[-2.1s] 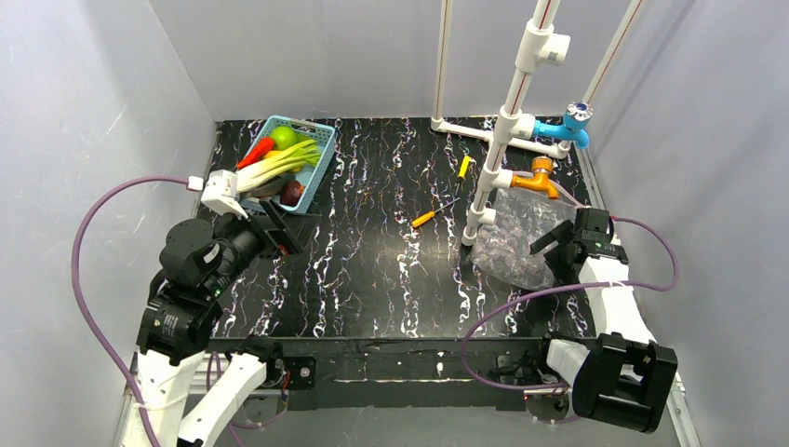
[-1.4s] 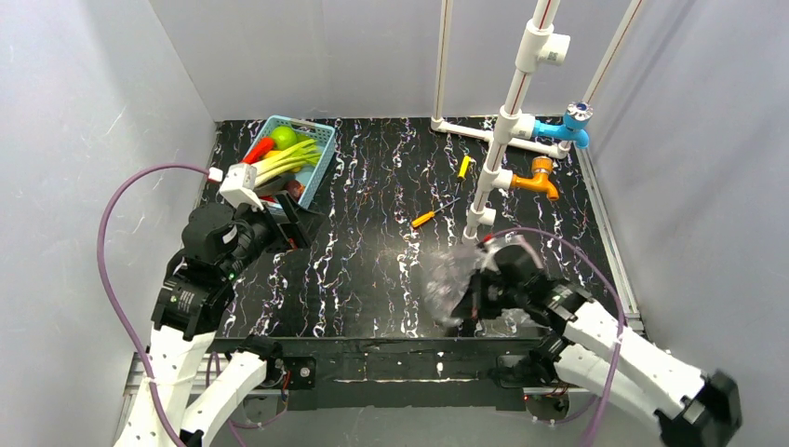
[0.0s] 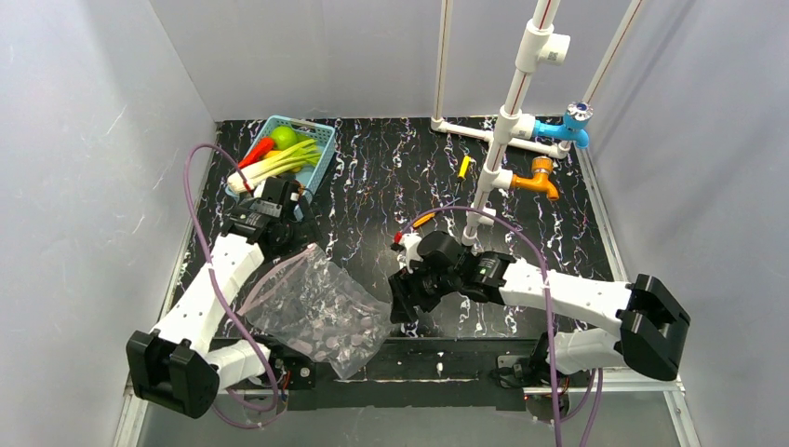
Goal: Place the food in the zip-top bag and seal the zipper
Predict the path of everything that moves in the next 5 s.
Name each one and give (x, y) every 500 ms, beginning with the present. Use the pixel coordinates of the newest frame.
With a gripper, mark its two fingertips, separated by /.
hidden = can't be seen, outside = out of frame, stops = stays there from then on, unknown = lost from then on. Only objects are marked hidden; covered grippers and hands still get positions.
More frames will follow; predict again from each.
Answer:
clear zip-top bag: (317, 311) (318, 313) (356, 273) (367, 269) (366, 271) (367, 273) (366, 273) (349, 246) (353, 249) (377, 263) (389, 272)
robot's left gripper: (276, 254)/(313, 239) (273, 268)/(308, 251) (280, 253)/(316, 238) (311, 235)/(343, 225) (340, 212)/(368, 208) (351, 226)/(368, 222) (350, 235)/(360, 234) (337, 212)/(338, 212) (315, 227)/(316, 226) (338, 237)/(339, 236) (345, 245)/(345, 244)
robot's right gripper: (391, 319)/(408, 304) (380, 323)/(400, 306) (411, 284)/(411, 284) (427, 292)/(427, 292) (424, 291)/(424, 291) (423, 288)/(423, 288) (424, 286)/(424, 286) (417, 255)/(437, 244) (393, 235)/(428, 217) (346, 280)/(374, 251) (324, 287)/(352, 258)

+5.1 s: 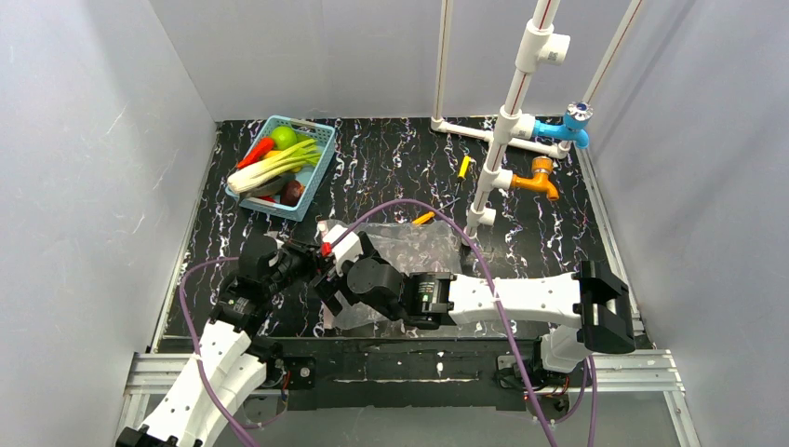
clear zip-top bag: (391, 274) (386, 276) (384, 272) (368, 260) (353, 243) (358, 234) (361, 236) (367, 237) (381, 240) (396, 246) (405, 248)
robot's left gripper: (347, 249)/(347, 248) (345, 252)/(345, 250) (345, 250)/(345, 248) (343, 253)/(342, 247) (314, 254)/(328, 230) (307, 251)/(335, 242) (342, 239)/(343, 239) (343, 244)/(344, 243) (333, 248)/(355, 241) (264, 229)/(304, 221) (266, 179)/(305, 175)
robot's right gripper: (320, 285)/(348, 256) (316, 277)/(342, 253) (327, 285)/(351, 261) (336, 265)/(337, 264) (356, 247)/(356, 247) (364, 237)/(364, 237) (365, 233)/(371, 230) (380, 218)/(380, 218) (399, 218)/(399, 218) (408, 228)/(408, 228) (414, 231)/(414, 231)

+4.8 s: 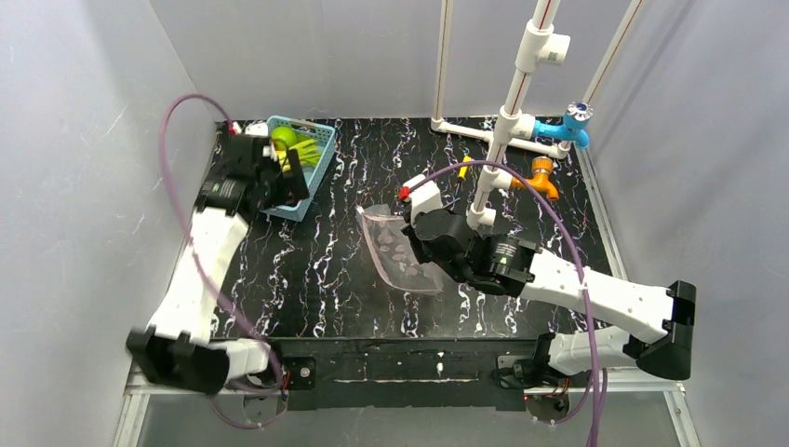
clear zip-top bag: (402, 249) (411, 246) (412, 246) (410, 247) (408, 247) (408, 248) (399, 241) (388, 243) stops
green and white celery bunch: (274, 165) (274, 165) (275, 165) (277, 165) (282, 163) (276, 128) (268, 122) (337, 142) (358, 169) (367, 185) (367, 207)
robot's left gripper: (262, 199)/(302, 190) (275, 153)/(308, 162) (276, 140)/(302, 158) (272, 150)/(299, 166) (278, 162)/(291, 168) (267, 135)/(280, 139) (269, 124)/(282, 125) (344, 132)/(344, 136) (374, 177)/(374, 184) (387, 196)/(388, 201) (375, 217)/(385, 223)
robot's right gripper: (412, 231)/(412, 231) (421, 230)/(421, 230) (423, 232)/(423, 232) (420, 231)/(420, 231) (414, 231)/(414, 231) (414, 232)/(414, 232) (405, 226)/(405, 226) (388, 232)/(388, 232) (386, 223)/(386, 223) (378, 224)/(378, 224) (377, 225)/(377, 225)

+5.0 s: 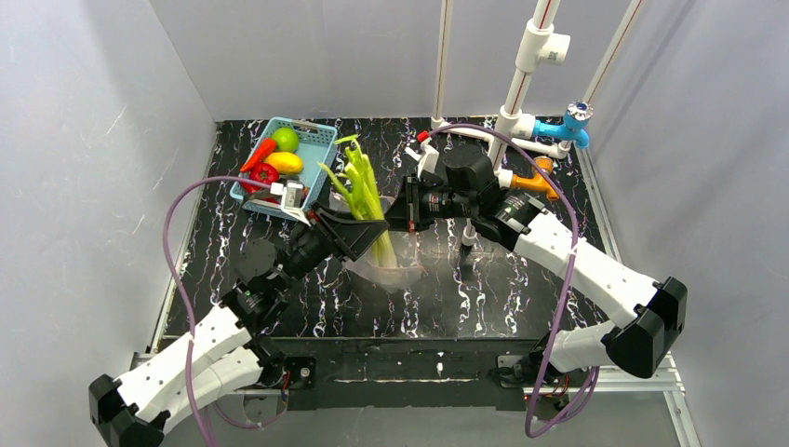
green and white celery bunch: (367, 206) (366, 214) (368, 222) (374, 223) (379, 234) (381, 243) (381, 246) (388, 246) (393, 245) (398, 251) (404, 264)
robot's left gripper: (380, 215)/(387, 221) (372, 219)/(388, 221) (371, 221)/(379, 222) (385, 219)/(387, 219) (374, 230)/(391, 228) (339, 223)/(374, 224) (328, 225)/(361, 221) (335, 210)/(368, 213) (349, 206)/(358, 208) (316, 208)/(346, 212) (351, 214)/(384, 213)
robot's right gripper: (377, 224)/(377, 224) (376, 227)/(376, 227) (376, 227)/(376, 227) (377, 226)/(377, 226) (380, 225)/(380, 225) (381, 225)/(381, 225) (382, 226)/(382, 226) (386, 220)/(386, 220) (393, 216)/(393, 216) (389, 211)/(389, 211) (382, 212)/(382, 212)

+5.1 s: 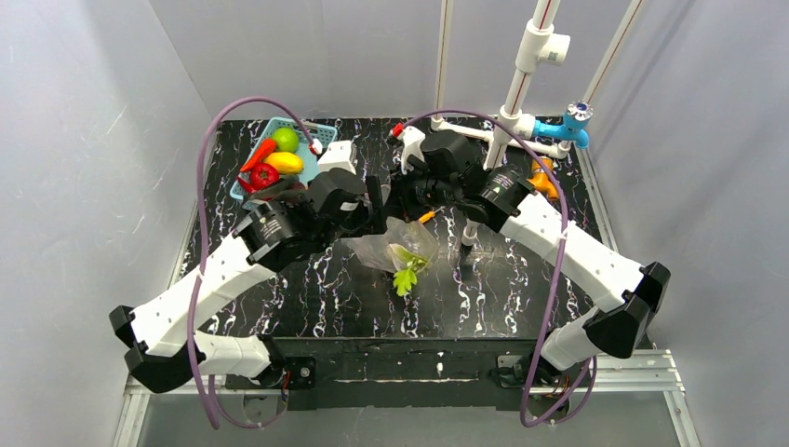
clear zip-top bag: (391, 236) (386, 222) (379, 225) (375, 228) (372, 231) (374, 251) (374, 261) (366, 243) (370, 240) (372, 253) (378, 256)
green and white celery bunch: (404, 265) (390, 254) (384, 252) (377, 253) (376, 255) (391, 269) (384, 265) (364, 249) (370, 251) (372, 268) (380, 266)
robot's left gripper: (350, 214)/(384, 213) (345, 219)/(356, 220) (351, 212)/(353, 212) (350, 207)/(351, 206) (350, 206)/(351, 206) (340, 206)/(341, 206) (326, 232)/(328, 232) (328, 211)/(329, 211) (333, 214)/(335, 213) (322, 229)/(346, 220) (331, 236)/(354, 223)
robot's right gripper: (384, 209)/(384, 209) (390, 196)/(390, 196) (390, 208)/(405, 198) (398, 281)/(418, 248) (392, 278)/(398, 267) (409, 248)/(409, 248) (394, 255)/(394, 255) (402, 227)/(402, 227) (401, 233)/(401, 233) (394, 238)/(394, 238) (390, 238)/(390, 238)

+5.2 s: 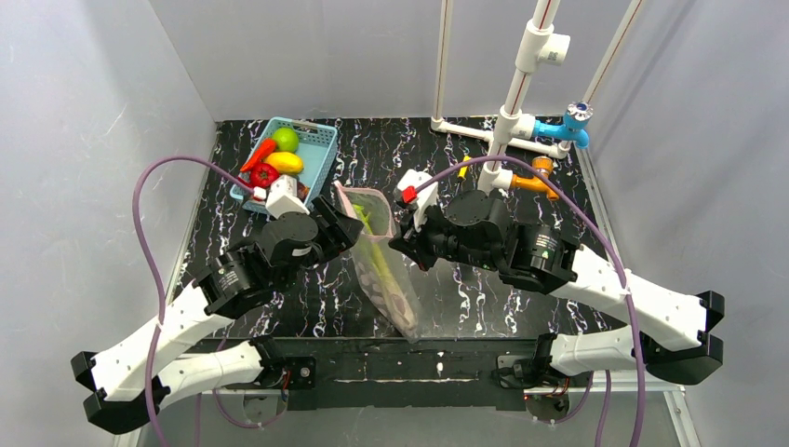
clear zip-top bag: (381, 257) (378, 260) (379, 259) (379, 260) (380, 262) (384, 260) (389, 258) (403, 248) (418, 235) (414, 237) (411, 240)
green and white celery bunch: (383, 265) (380, 268) (381, 268) (380, 267) (377, 264) (381, 263) (386, 261) (399, 252) (415, 240) (405, 240) (396, 240)
robot's left gripper: (340, 233)/(360, 222) (341, 226)/(363, 215) (355, 223)/(359, 220) (355, 226)/(356, 225) (358, 227)/(359, 227) (356, 229)/(358, 228) (361, 229)/(362, 228) (341, 233)/(372, 225) (291, 250)/(331, 240) (264, 245)/(306, 235) (252, 195)/(284, 204)
robot's right gripper: (389, 241)/(389, 241) (390, 245)/(390, 245) (390, 244)/(390, 244) (379, 243)/(405, 214) (354, 213)/(391, 189) (375, 213)/(393, 201) (391, 213)/(391, 213) (411, 195)/(411, 195) (412, 203)/(412, 203) (414, 203)/(414, 203) (419, 203)/(419, 203)

